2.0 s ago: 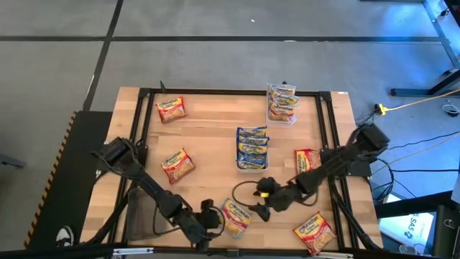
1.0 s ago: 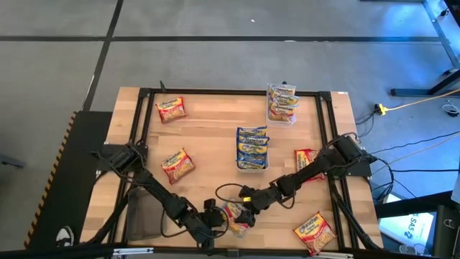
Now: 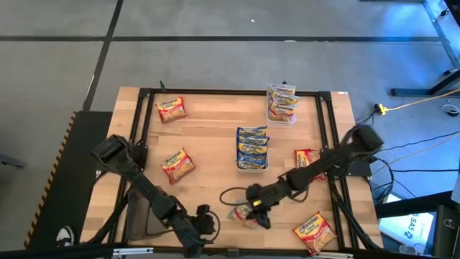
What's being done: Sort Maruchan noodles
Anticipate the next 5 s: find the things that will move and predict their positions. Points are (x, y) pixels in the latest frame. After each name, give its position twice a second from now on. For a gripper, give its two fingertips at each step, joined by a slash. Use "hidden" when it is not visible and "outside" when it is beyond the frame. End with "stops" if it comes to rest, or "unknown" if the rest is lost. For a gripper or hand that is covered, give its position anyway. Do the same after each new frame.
light blue noodle packet: (245, 214) (266, 159) (283, 115) (282, 113) (282, 112) (281, 111) (280, 111) (282, 113) (283, 115) stops
robot's left gripper: (215, 232)/(213, 243) (209, 210)/(207, 221) (207, 181)/(206, 190) (209, 174)/(208, 184) (209, 174)/(208, 183) (209, 174)/(209, 183) (209, 173)/(209, 183) (209, 172)/(209, 181) (210, 172)/(210, 181) (205, 162)/(207, 170) (178, 165)/(184, 171)
robot's right gripper: (245, 219)/(245, 214) (268, 163)/(269, 157) (282, 115)/(284, 110) (285, 112)/(286, 108) (283, 119)/(284, 115) (280, 122)/(281, 117) (279, 119)/(279, 115) (280, 122)/(281, 118) (286, 120)/(288, 111) (269, 146)/(268, 136) (264, 178)/(260, 167)

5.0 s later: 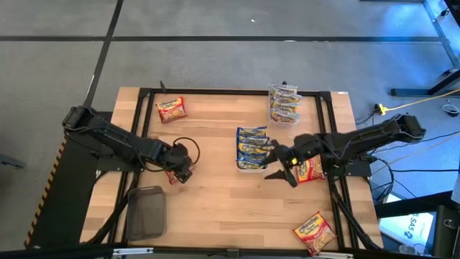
red noodle packet: (178, 166) (196, 185) (214, 204) (228, 218) (227, 217) (229, 218) (228, 219) (227, 221) (226, 224) (226, 217) (226, 211)
robot's left gripper: (178, 165)/(184, 171) (197, 182)/(199, 189) (221, 214)/(219, 223) (221, 220)/(219, 230) (219, 219)/(219, 229) (220, 218)/(220, 228) (223, 217)/(222, 227) (224, 213)/(224, 223) (215, 212)/(215, 223) (221, 198)/(224, 210) (223, 204)/(225, 215)
robot's right gripper: (264, 178)/(260, 167) (267, 202)/(262, 190) (267, 220)/(263, 209) (258, 213)/(256, 202) (242, 205)/(246, 195) (231, 217)/(235, 208) (229, 222)/(233, 212) (230, 220)/(232, 215) (229, 220)/(229, 215) (229, 214)/(228, 209) (228, 211)/(227, 206)

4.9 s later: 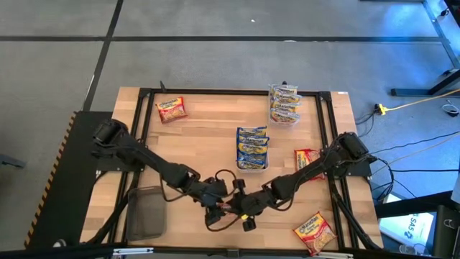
red noodle packet: (226, 212) (225, 211) (219, 210) (184, 206) (152, 198) (151, 194) (155, 192) (155, 189) stops
dark gray plastic container: (146, 213) (146, 213) (146, 213) (146, 213) (146, 213) (147, 212) (151, 209) stops
robot's left gripper: (223, 203)/(225, 215) (224, 206)/(225, 213) (215, 208)/(216, 211) (181, 206)/(181, 209) (141, 196)/(142, 198) (147, 192)/(148, 195) (153, 191)/(153, 194) (151, 183)/(152, 189) (149, 181)/(151, 187) (151, 181)/(152, 187) (193, 201)/(193, 209)
robot's right gripper: (228, 211)/(227, 206) (227, 212)/(226, 206) (237, 216)/(234, 208) (247, 215)/(245, 205) (244, 216)/(243, 207) (243, 216)/(242, 206) (243, 216)/(242, 206) (243, 217)/(242, 207) (243, 217)/(242, 207) (243, 217)/(242, 207) (253, 225)/(251, 215)

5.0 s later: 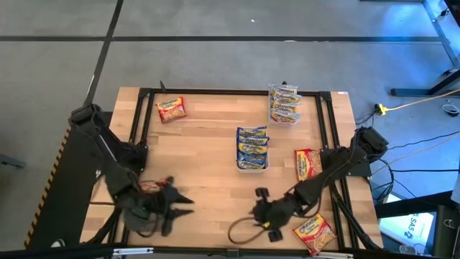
red noodle packet: (315, 233) (315, 233) hidden (280, 222) (261, 210) (254, 204) (254, 203) (253, 204) (252, 206) (249, 210) (248, 213)
robot's left gripper: (193, 201)/(193, 209) (222, 215)/(222, 222) (223, 218)/(223, 225) (224, 215)/(224, 222) (225, 212)/(225, 219) (230, 212)/(231, 219) (235, 209)/(237, 215) (236, 204)/(238, 210) (239, 203)/(240, 209) (239, 207)/(240, 213) (240, 208)/(241, 214)
robot's right gripper: (253, 225)/(251, 215) (306, 235)/(306, 229) (307, 238)/(307, 237) (274, 217)/(274, 217) (248, 198)/(248, 198) (268, 200)/(268, 199) (274, 203)/(274, 202) (265, 207)/(270, 198) (259, 207)/(264, 200) (252, 213)/(255, 204) (252, 216)/(252, 209)

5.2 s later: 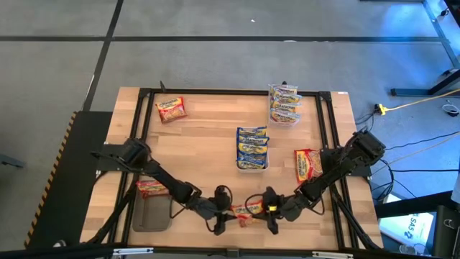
red noodle packet: (248, 213) (248, 212) (245, 212) (241, 211) (238, 211) (216, 210) (177, 204) (157, 198) (155, 196) (154, 194) (153, 192)
robot's left gripper: (237, 212)/(238, 218) (234, 202)/(235, 211) (242, 199)/(243, 212) (242, 206)/(241, 218) (240, 208)/(239, 214) (221, 208)/(221, 214) (174, 206)/(174, 212) (151, 195)/(152, 201) (156, 197)/(157, 202) (154, 193)/(156, 200) (149, 186)/(152, 194)
robot's right gripper: (252, 215)/(252, 211) (251, 215)/(251, 210) (249, 214)/(249, 208) (242, 213)/(242, 208) (240, 215)/(239, 207) (258, 225)/(255, 212) (251, 217)/(251, 205) (247, 214)/(247, 202) stops

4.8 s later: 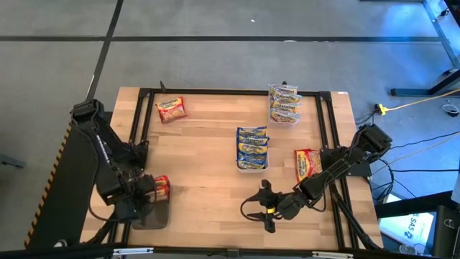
red noodle packet: (309, 165) (309, 165) (309, 165) (309, 165) (309, 165) (302, 175) (282, 198) (262, 208) (255, 207) (255, 205) (252, 203)
robot's left gripper: (148, 190)/(150, 197) (150, 185)/(153, 192) (153, 181)/(156, 188) (196, 203)/(196, 212) (216, 212)/(216, 221) (218, 211)/(219, 220) (219, 209)/(220, 217) (224, 210)/(225, 218) (238, 212)/(240, 220) (239, 196)/(243, 202) (237, 207)/(239, 214)
robot's right gripper: (247, 215)/(247, 202) (247, 216)/(246, 204) (247, 217)/(247, 205) (270, 201)/(271, 189) (299, 165)/(305, 160) (302, 172)/(302, 172) (281, 204)/(281, 203) (252, 208)/(252, 208) (271, 197)/(271, 196) (262, 224)/(262, 223) (270, 208)/(270, 207)

